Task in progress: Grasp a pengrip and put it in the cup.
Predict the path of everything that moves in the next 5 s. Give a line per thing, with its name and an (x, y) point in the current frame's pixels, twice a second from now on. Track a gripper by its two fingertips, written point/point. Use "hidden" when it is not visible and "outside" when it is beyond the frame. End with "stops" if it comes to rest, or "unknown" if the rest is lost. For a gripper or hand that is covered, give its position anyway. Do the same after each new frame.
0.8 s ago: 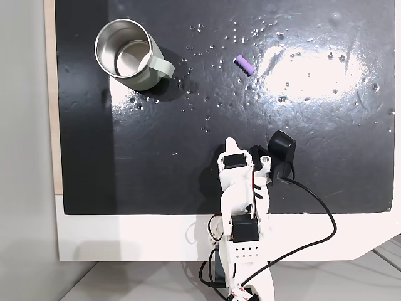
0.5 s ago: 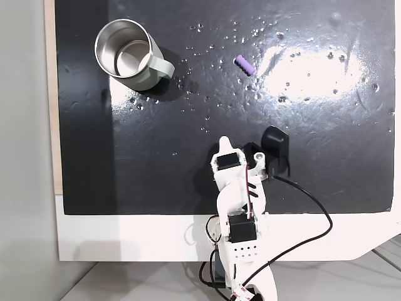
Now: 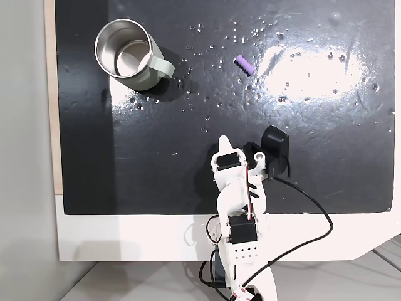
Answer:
purple pen grip: (245, 65) (245, 65) (245, 65) hidden hidden hidden hidden hidden (162, 34) hidden hidden
gripper: (229, 137)/(229, 137) (265, 95)/(265, 95) (256, 81)/(257, 80) (237, 84)/(248, 62) (236, 73)/(247, 48) (242, 76)/(255, 54) (243, 79)/(244, 79) (231, 65)/(232, 64) (172, 54)/(172, 53) (128, 49)/(127, 49) (132, 46)/(124, 21)

